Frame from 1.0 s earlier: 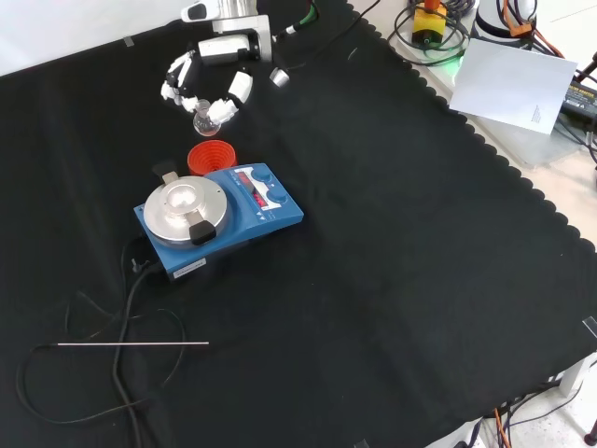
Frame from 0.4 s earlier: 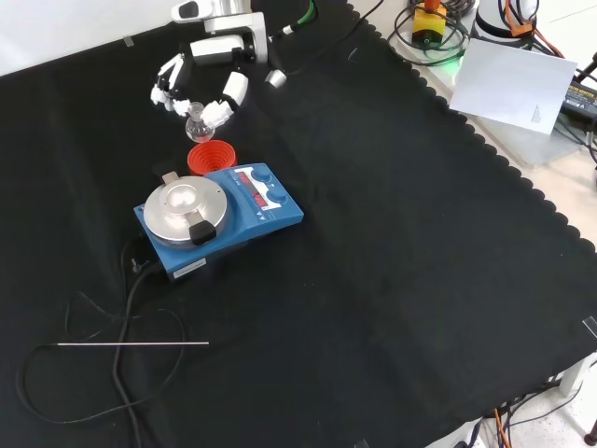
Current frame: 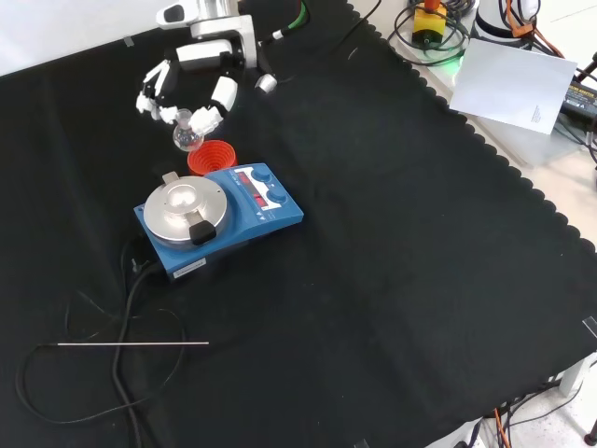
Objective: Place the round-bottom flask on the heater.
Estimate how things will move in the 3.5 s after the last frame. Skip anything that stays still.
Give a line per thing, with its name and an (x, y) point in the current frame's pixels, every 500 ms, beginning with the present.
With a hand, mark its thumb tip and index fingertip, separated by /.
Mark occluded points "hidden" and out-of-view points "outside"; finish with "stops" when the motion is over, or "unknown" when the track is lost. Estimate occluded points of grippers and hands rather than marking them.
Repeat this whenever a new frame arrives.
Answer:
glass round-bottom flask: (188, 133) (178, 159) (182, 188) stops
white robot hand: (192, 125)/(176, 117) (184, 152)/(166, 144) (188, 178)/(170, 173) (189, 182)/(171, 176) (187, 183)/(170, 177) (184, 184)/(168, 177) (180, 179)/(162, 173) (181, 174)/(154, 167)

